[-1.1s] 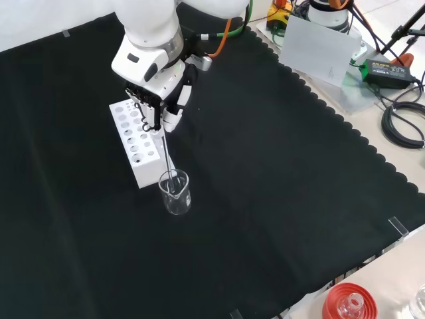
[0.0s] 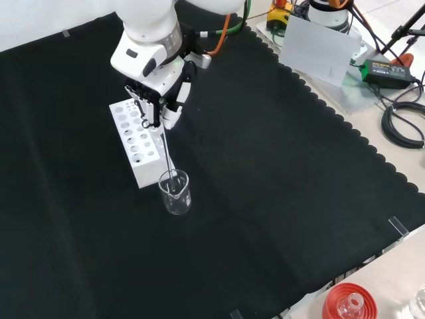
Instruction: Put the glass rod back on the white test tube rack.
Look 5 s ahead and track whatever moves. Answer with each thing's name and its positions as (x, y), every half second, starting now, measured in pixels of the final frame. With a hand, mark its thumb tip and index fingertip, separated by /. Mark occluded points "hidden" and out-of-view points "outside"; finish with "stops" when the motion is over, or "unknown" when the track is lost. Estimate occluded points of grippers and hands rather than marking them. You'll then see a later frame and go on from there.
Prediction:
glass rod: (167, 155) (168, 153) (168, 148) (167, 135) (163, 123) (153, 111) (140, 102) (133, 102) (128, 103) (126, 106) (126, 113)
white five-fingered robot hand: (167, 126)/(157, 132) (169, 124)/(158, 130) (169, 117)/(159, 124) (170, 103)/(158, 110) (167, 90)/(154, 96) (157, 79)/(144, 85) (144, 71)/(131, 76) (136, 72)/(122, 77) (130, 74)/(117, 79) (126, 78)/(114, 83) (125, 86)/(113, 92)

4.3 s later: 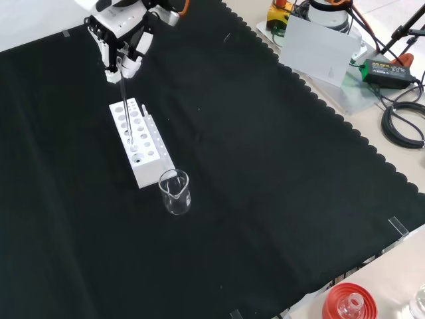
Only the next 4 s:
glass rod: (126, 103) (126, 110) (126, 117) (125, 123) (125, 125) stops
white five-fingered robot hand: (127, 74)/(114, 80) (126, 83)/(114, 88) (124, 92)/(113, 97) (125, 100)/(110, 105) (131, 106)/(97, 112) (137, 112)/(85, 119) (143, 113)/(73, 121) (133, 92)/(55, 99) (141, 80)/(63, 86)

